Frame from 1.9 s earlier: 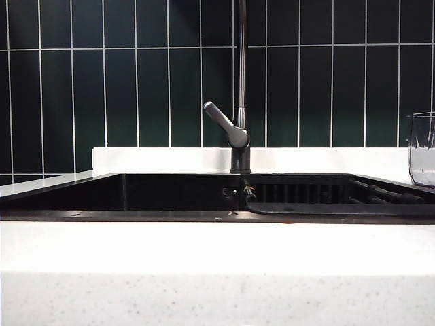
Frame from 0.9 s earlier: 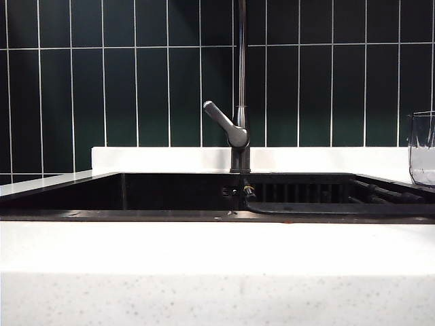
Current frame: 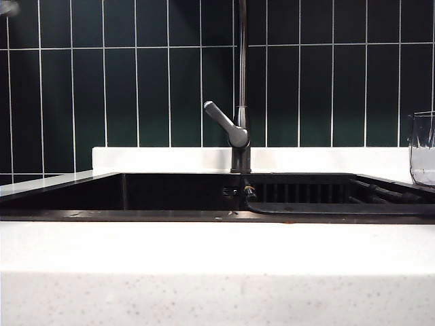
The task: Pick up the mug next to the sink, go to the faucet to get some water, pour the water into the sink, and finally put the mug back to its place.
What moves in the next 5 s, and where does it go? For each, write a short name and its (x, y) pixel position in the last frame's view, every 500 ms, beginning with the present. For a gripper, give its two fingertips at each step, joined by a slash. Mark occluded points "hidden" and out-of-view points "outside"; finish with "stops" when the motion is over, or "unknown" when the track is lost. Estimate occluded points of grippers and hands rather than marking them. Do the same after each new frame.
clear glass mug: (431, 149) (431, 149) (431, 149) (431, 149) (431, 149) (432, 148) (434, 146) (410, 111) (339, 60) (290, 25) (246, 38)
robot's left gripper: (16, 6)/outside (108, 51)/(115, 39) (133, 60)/(139, 50) (143, 67)/(149, 58) (144, 71)/(150, 62) (144, 73)/(150, 64) (145, 82)/(151, 74) (149, 94)/(155, 86) (167, 117)/(181, 99) (191, 120)/(197, 102) (209, 113)/(213, 96)
robot's right gripper: outside outside outside outside outside outside outside outside (341, 86)/(341, 86) (293, 49)/(294, 49) (241, 74)/(241, 74)

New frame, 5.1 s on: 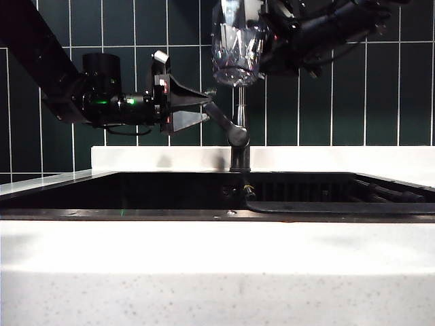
clear glass mug: (238, 41) (236, 28) (234, 22) (232, 23) (233, 26) (233, 27) (233, 29) stops
robot's left gripper: (210, 115)/(214, 99) (213, 117)/(217, 103) (215, 121)/(220, 108) (214, 110)/(220, 102) (216, 108)/(221, 99) (218, 109)/(220, 99) (219, 109)/(219, 98) (212, 122)/(221, 114) (212, 123)/(221, 115) (212, 123)/(221, 116) (219, 127)/(228, 120)
robot's right gripper: (238, 71)/(239, 72) (238, 54)/(238, 55) (232, 50)/(232, 50) (233, 53)/(233, 53) (233, 55)/(233, 55) stops

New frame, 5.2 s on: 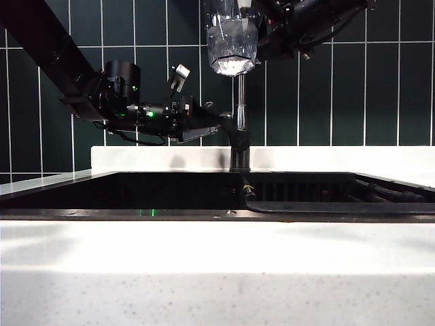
clear glass mug: (232, 31) (232, 32) (232, 34) (232, 37) (233, 37) (234, 39) (238, 46) (252, 69) (280, 100) (313, 114) (329, 116)
robot's left gripper: (218, 128)/(228, 121) (212, 128)/(228, 123) (210, 117)/(224, 112) (209, 118)/(220, 111) (185, 112)/(190, 102) (172, 81)/(172, 80) (155, 76)/(156, 74) (139, 53)/(140, 52) (104, 31)/(105, 30) (55, 23)/(58, 22) (24, 40)/(27, 39)
robot's right gripper: (232, 57)/(233, 57) (232, 57)/(233, 58) (232, 59)/(233, 59) (233, 63)/(233, 63) (233, 63)/(233, 63) (233, 63)/(233, 63) (237, 68)/(237, 68) (251, 87)/(252, 87) (282, 110)/(282, 110) (309, 118)/(309, 118) (322, 111)/(323, 111)

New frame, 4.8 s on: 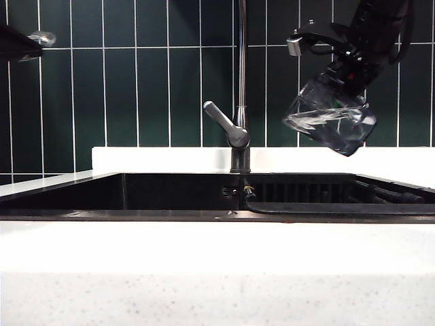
clear glass mug: (330, 116) (328, 116) (350, 119) (355, 107) (352, 95) (326, 86) (334, 41) (387, 41) (434, 42) hidden hidden
robot's left gripper: (34, 40)/(37, 39) (11, 45)/(14, 44) (8, 57)/(10, 56) (8, 57)/(10, 56) (8, 58)/(10, 56) (8, 62)/(11, 61) (7, 48)/(10, 46) (7, 52)/(10, 50) (10, 62)/(13, 60) stops
robot's right gripper: (323, 114)/(323, 114) (314, 109)/(315, 109) (331, 109)/(331, 108) (326, 97)/(326, 97) (321, 76)/(321, 76) (305, 76)/(305, 76) (350, 35)/(351, 35) (413, 40)/(413, 40) outside outside outside

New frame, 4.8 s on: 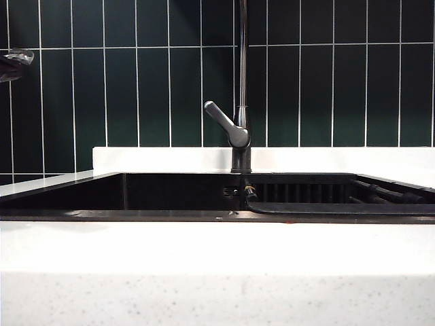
clear glass mug: hidden hidden hidden (434, 134) (434, 134) (434, 139) (434, 144) (434, 149) stops

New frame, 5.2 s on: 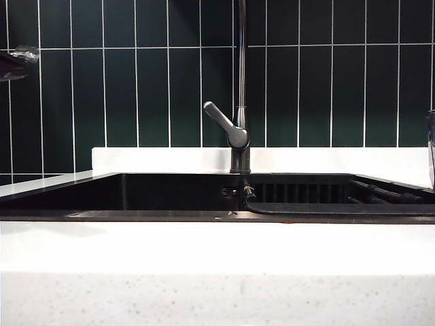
robot's left gripper: (20, 61)/(22, 59) (15, 62)/(17, 61) (9, 50)/(12, 48) outside outside outside outside outside outside stops

